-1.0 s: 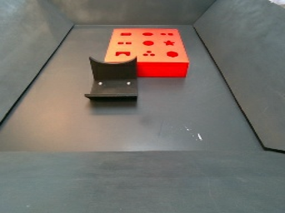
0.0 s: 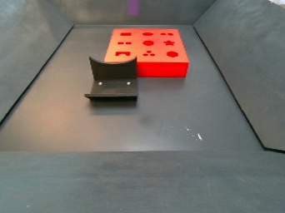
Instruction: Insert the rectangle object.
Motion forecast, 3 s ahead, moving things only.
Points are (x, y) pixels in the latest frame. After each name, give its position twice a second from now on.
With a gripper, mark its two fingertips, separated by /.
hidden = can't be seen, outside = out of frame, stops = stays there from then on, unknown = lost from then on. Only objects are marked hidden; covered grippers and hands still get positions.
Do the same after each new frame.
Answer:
purple rectangular peg: (133, 5) (130, 11) (127, 17) (126, 19) (126, 22) (126, 28) (127, 32)
robot gripper: outside outside (120, 11)/(134, 12) (120, 12)/(133, 13) (119, 17)/(133, 18) (120, 24)/(133, 25) (121, 28)/(133, 29)

